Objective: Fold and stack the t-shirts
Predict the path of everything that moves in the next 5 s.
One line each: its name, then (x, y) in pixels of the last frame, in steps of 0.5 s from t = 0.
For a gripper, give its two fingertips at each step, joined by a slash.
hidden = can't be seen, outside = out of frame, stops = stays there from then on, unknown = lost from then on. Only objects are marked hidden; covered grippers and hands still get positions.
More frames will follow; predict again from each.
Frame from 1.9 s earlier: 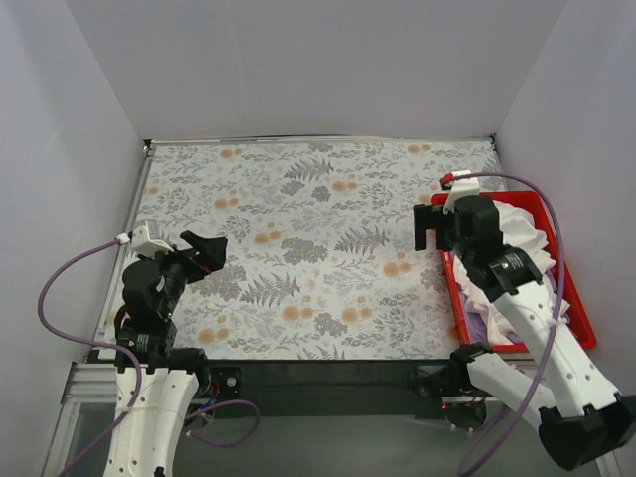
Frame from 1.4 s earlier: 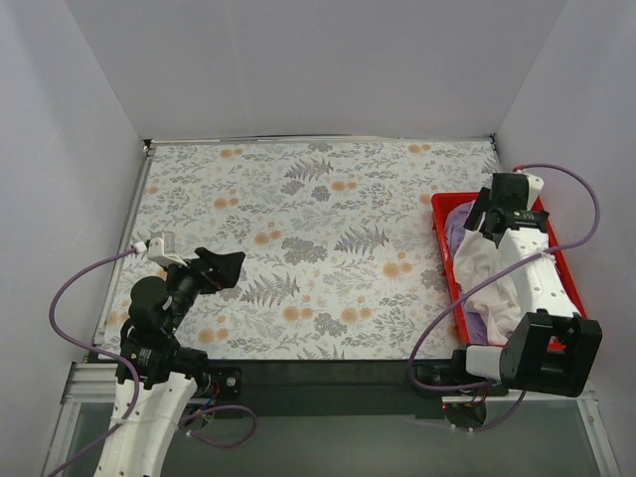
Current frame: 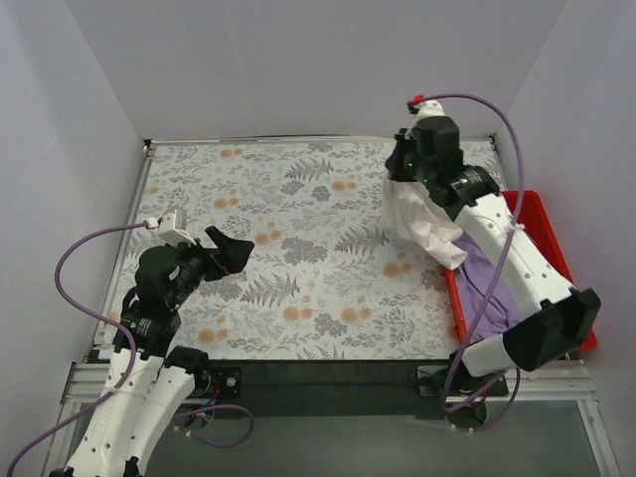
white t-shirt with robot print: (421, 219) (300, 227) (300, 227) (300, 227) (300, 233) (298, 260) (298, 268) (298, 268) (298, 268) (291, 268) (284, 267)
robot's left gripper: (225, 250)/(254, 242) (227, 254)/(255, 244) (285, 256)/(314, 249) (310, 259)/(338, 258) (314, 273)/(318, 273) (293, 318)/(307, 319) (331, 253)/(356, 257) (339, 253)/(357, 260) (339, 252)/(342, 253) (220, 232)/(225, 231) (211, 233)/(231, 221)
robot's right gripper: (387, 163)/(389, 163) (269, 240)/(297, 225) (366, 232)/(396, 229) (375, 249)/(403, 247) (373, 250)/(401, 248) (373, 249)/(400, 248) (385, 249)/(413, 251) (391, 253)/(418, 255) (390, 255)/(418, 257) (380, 259)/(406, 260) (356, 268)/(380, 263)

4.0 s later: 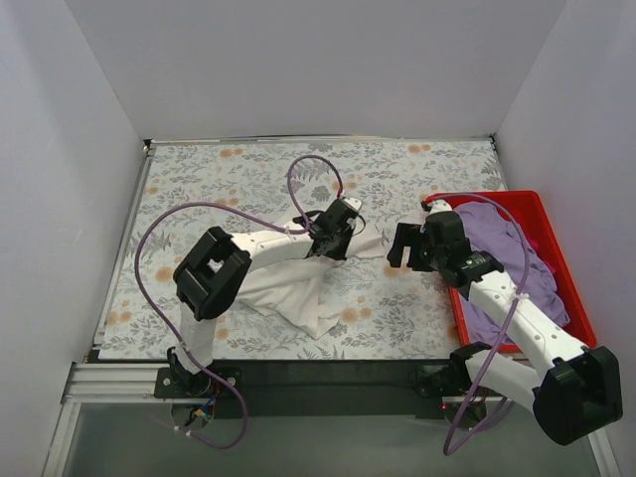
white t-shirt with robot print: (298, 268) (291, 268) (284, 267) (276, 266) (276, 265) (275, 265) (287, 252) (300, 195) (311, 196) (305, 237) (303, 241)
robot's left gripper: (339, 252)/(342, 253) (220, 232)/(225, 231) (212, 233)/(232, 221) (250, 225)/(272, 217) (259, 231)/(266, 230) (236, 225)/(240, 224) (201, 213)/(205, 211) (172, 132)/(175, 129) (170, 156)/(173, 153) (195, 278)/(212, 259) (225, 230)/(250, 214)
robot's right gripper: (390, 255)/(418, 257) (380, 259)/(406, 260) (356, 268)/(380, 263) (353, 272)/(376, 266) (326, 277)/(348, 268) (311, 258)/(330, 249) (319, 251)/(320, 250) (414, 142)/(416, 142) (424, 179)/(426, 179) (406, 273)/(427, 277) (378, 266)/(397, 266)

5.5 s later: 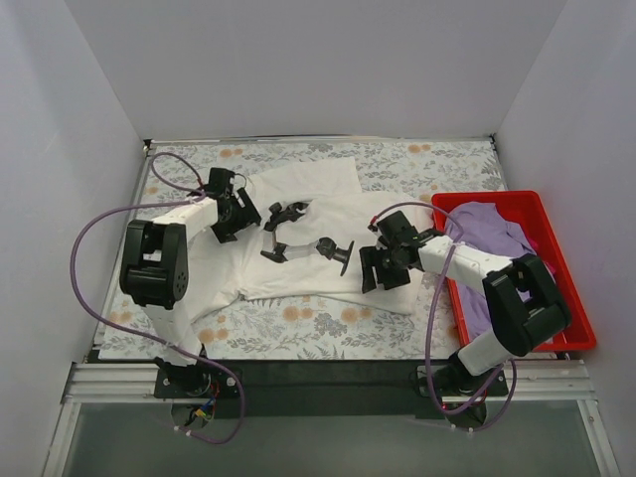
white t-shirt with robot print: (303, 241) (299, 252) (295, 262) (291, 270) (285, 275) (282, 277) (282, 277) (282, 277) (282, 276) (277, 269) (273, 264)
robot's left gripper: (235, 239)/(257, 225) (202, 292)/(218, 268) (225, 218)/(245, 208) (235, 223)/(248, 217) (209, 247)/(219, 237) (190, 252)/(207, 237) (205, 211)/(226, 201) (222, 211)/(239, 206) (221, 210)/(224, 209) (190, 196)/(193, 195) (190, 192)/(193, 190)
robot's right gripper: (364, 290)/(384, 287) (368, 308)/(388, 306) (373, 286)/(393, 282) (371, 291)/(391, 287) (375, 308)/(395, 304) (376, 300)/(396, 296) (372, 263)/(392, 259) (372, 234)/(392, 232) (388, 211)/(407, 211) (392, 216)/(404, 216) (382, 198)/(397, 198)

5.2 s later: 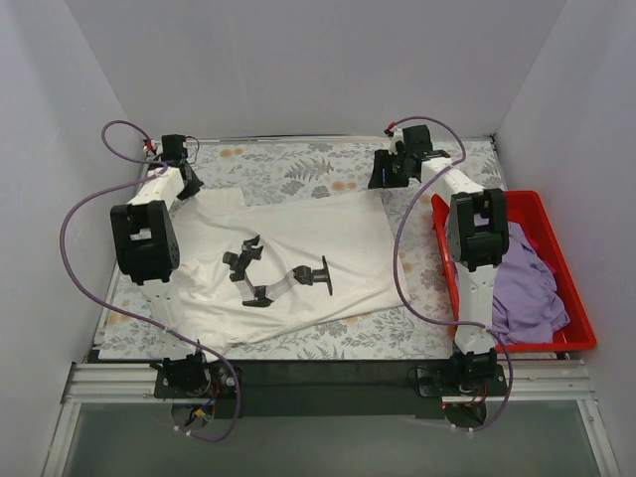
white t-shirt with robot print: (273, 264) (273, 264) (273, 264) (273, 264) (273, 264) (273, 264) (274, 263) (275, 261) (277, 258) (277, 257) (279, 241)
robot's left gripper: (191, 195)/(194, 193) (192, 198)/(195, 196) (193, 203)/(196, 202) (194, 206)/(196, 204) (196, 207)/(198, 206) (197, 207)/(199, 205) (197, 204)/(200, 203) (200, 199)/(203, 197) (201, 199)/(203, 197) (201, 199)/(203, 197) (196, 182)/(199, 180)
robot's right gripper: (370, 186)/(384, 186) (368, 192)/(380, 191) (365, 190)/(377, 188) (369, 193)/(380, 190) (370, 196)/(382, 194) (369, 199)/(376, 198) (381, 191)/(382, 191) (377, 187)/(389, 188) (378, 189)/(389, 190) (378, 188)/(385, 188) (381, 182)/(382, 182)

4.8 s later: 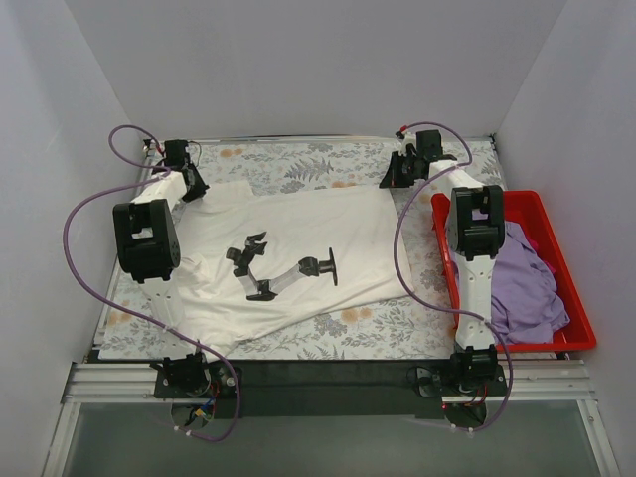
white t-shirt with robot print: (277, 257) (281, 207) (273, 136) (271, 155) (289, 163) (298, 123) (283, 147) (279, 183) (293, 239) (296, 248) (296, 245)
robot's left gripper: (199, 196)/(202, 194) (181, 127)/(184, 126) (122, 50)/(126, 48) (64, 31)/(70, 29) (140, 39)/(145, 37) (148, 12)/(152, 11) outside (64, 3)/(71, 1) (206, 138)/(209, 137) (218, 148)/(221, 147) (215, 154)/(218, 153)
robot's right gripper: (380, 185)/(382, 185) (395, 135)/(397, 135) (436, 76)/(438, 75) (463, 86)/(466, 85) (445, 87)/(447, 86) (443, 53)/(445, 52) (482, 57)/(485, 56) (480, 72)/(483, 71) (416, 153)/(418, 152) (404, 164)/(405, 163) (406, 161)/(407, 160)

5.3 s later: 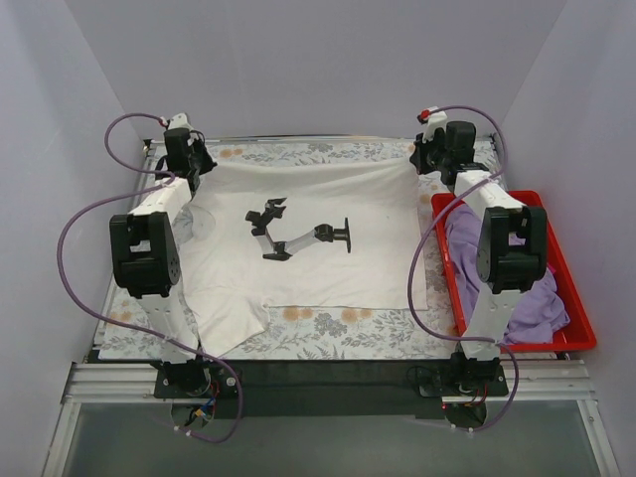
white t-shirt with robot print: (296, 243) (295, 251) (294, 259) stops
robot's left gripper: (208, 158)/(211, 157) (205, 184)/(207, 183) (203, 203)/(206, 201) (208, 217)/(210, 215) (206, 223)/(213, 217) (199, 193)/(219, 178) (229, 199)/(245, 191) (241, 201)/(254, 195) (247, 202)/(250, 201) (247, 224)/(250, 222) (254, 268)/(267, 255)
robot's right gripper: (412, 158)/(413, 158) (413, 178)/(414, 178) (410, 192)/(412, 191) (407, 200)/(410, 199) (402, 198)/(415, 196) (401, 197)/(420, 196) (396, 233)/(416, 232) (397, 246)/(417, 245) stops

